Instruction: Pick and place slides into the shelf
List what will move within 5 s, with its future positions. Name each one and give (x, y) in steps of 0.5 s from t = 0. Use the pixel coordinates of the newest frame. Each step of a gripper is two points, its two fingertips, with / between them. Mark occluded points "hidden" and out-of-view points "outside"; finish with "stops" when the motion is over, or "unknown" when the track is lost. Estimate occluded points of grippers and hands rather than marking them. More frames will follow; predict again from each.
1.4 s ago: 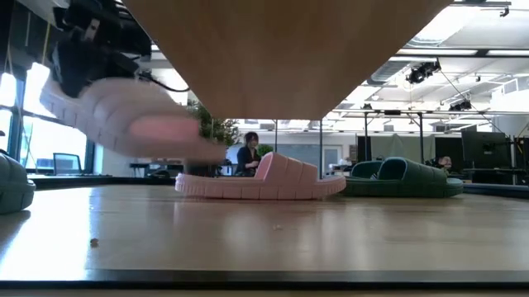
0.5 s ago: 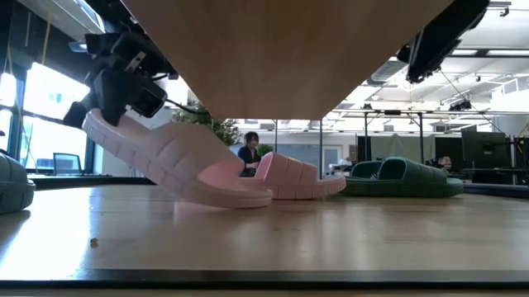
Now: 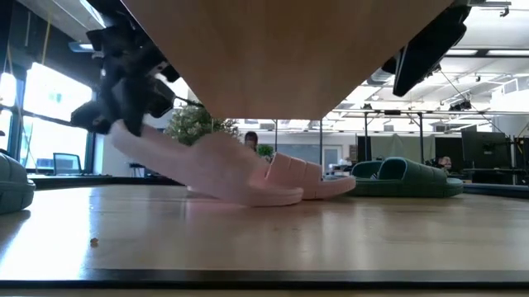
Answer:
pink slide sandal: (207, 169) (223, 173) (240, 177) (255, 182) (255, 183) (255, 183) (255, 183) (255, 183) (255, 183) (260, 183) (264, 182)
wooden shelf with black metal frame: (274, 99) (278, 99) (282, 99) stops
robot's left gripper: (139, 130)/(142, 128) (154, 151)/(160, 145) (171, 159)/(181, 149) (175, 165)/(183, 153) (136, 173)/(130, 165) (127, 168)/(115, 159) (142, 164)/(131, 157) (121, 170)/(108, 164) (161, 167)/(149, 166) (178, 162)/(168, 161) (180, 160)/(170, 158)
robot's right gripper: (401, 92)/(400, 94) (394, 89)/(393, 91) (393, 89)/(392, 91) (390, 88)/(389, 90) (416, 100)/(415, 101) (453, 93)/(452, 93) (387, 182)/(387, 182) (371, 186)/(371, 186) (363, 178)/(363, 178) (364, 190)/(364, 190) (364, 191)/(364, 191)

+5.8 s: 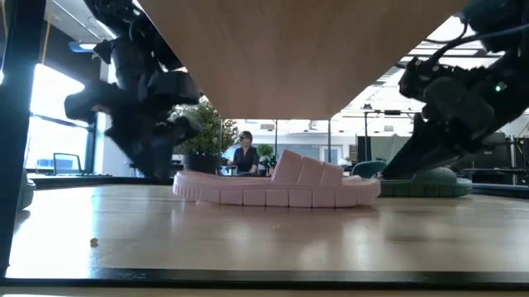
dark green slide sandal: (408, 180) (408, 180) (407, 180) (404, 180) (402, 180) (398, 180) stops
robot's left gripper: (173, 167)/(162, 166) (173, 166)/(162, 164) (176, 165)/(165, 163) (179, 164)/(169, 162) (184, 163)/(174, 161) stops
robot's right gripper: (386, 173)/(386, 173) (408, 165)/(408, 165) (382, 163)/(382, 163) (367, 172)/(367, 172) (366, 172)/(366, 172) (365, 166)/(365, 166) (367, 173)/(367, 173) (357, 181)/(357, 181) (380, 172)/(380, 172) (386, 176)/(386, 176) (376, 178)/(376, 178)

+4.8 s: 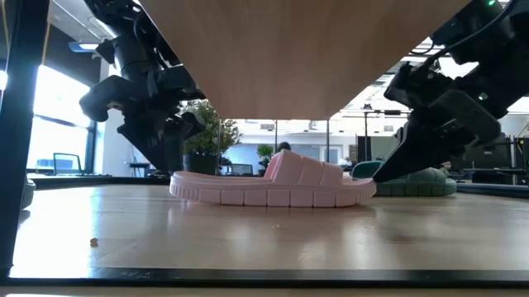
robot's left gripper: (186, 162)/(176, 161) (183, 163)/(173, 162) (166, 133)/(158, 131) (139, 56)/(129, 46) outside outside outside outside outside outside outside
robot's right gripper: (377, 177)/(377, 177) (376, 178)/(376, 178) (376, 178)/(376, 178) (387, 162)/(387, 162) (394, 99)/(394, 99) (396, 94)/(396, 94) (400, 97)/(400, 97) (403, 104)/(403, 104) (405, 108)/(405, 108) stops

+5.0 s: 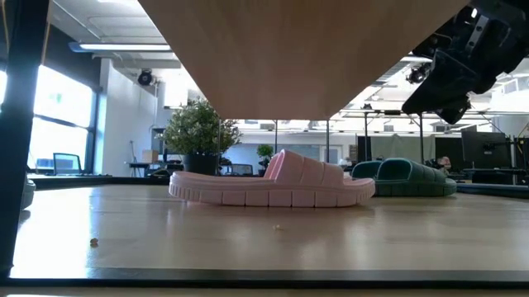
dark green slide sandal: (3, 183) (3, 183) (23, 185) (33, 186) stops
robot's right gripper: (404, 109)/(404, 109) (403, 109)/(403, 109) (405, 112)/(405, 112) (406, 112)/(406, 112) (406, 94)/(406, 94) (400, 22)/(400, 22) outside outside outside outside outside

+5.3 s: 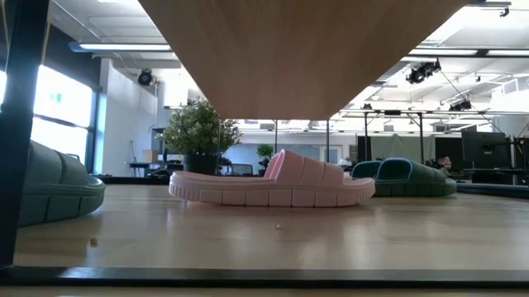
dark green slide sandal: hidden hidden hidden hidden (520, 109) (490, 122) (481, 136) (468, 151) (446, 164) (415, 173) (385, 183)
robot's right gripper: outside outside outside outside outside (527, 65)/(527, 66) (514, 85)/(515, 85) outside outside (526, 194)/outside (474, 181)/(504, 203)

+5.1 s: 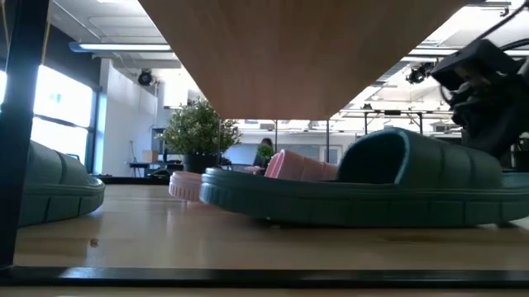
dark green slide sandal: (379, 185) (335, 184) (308, 182) (302, 183) stops
robot's left gripper: outside outside outside outside outside outside outside outside outside outside (12, 127)/outside
robot's right gripper: (466, 182)/(495, 204) (432, 172)/(459, 196) (405, 167)/(430, 190) (401, 158)/(424, 182) (414, 172)/(436, 194) (438, 156)/(452, 173) (462, 32)/(461, 56) outside/(449, 24) (446, 9)/(442, 31) (437, 7)/(432, 29) (428, 13)/(425, 33)

